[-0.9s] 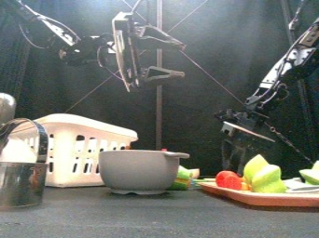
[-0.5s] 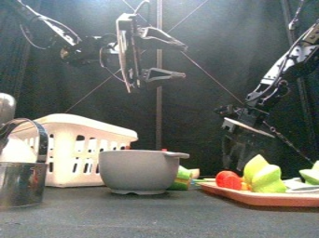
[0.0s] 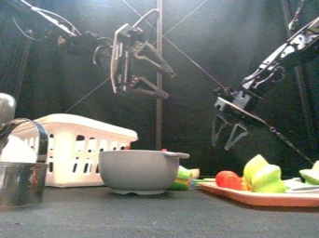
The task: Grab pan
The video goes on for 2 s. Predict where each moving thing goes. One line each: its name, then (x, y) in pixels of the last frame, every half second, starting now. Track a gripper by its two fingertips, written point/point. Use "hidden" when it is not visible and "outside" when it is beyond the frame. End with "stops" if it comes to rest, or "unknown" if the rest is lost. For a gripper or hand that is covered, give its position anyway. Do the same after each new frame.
left gripper: (175, 75)/(168, 97) (120, 61)/(119, 81) (115, 63)/(114, 82) (109, 64)/(109, 83) (104, 66)/(104, 84)
right gripper: (213, 145)/(227, 150) (187, 143)/(201, 148) (189, 153)/(202, 158) (191, 164)/(203, 168) (192, 175)/(204, 178)

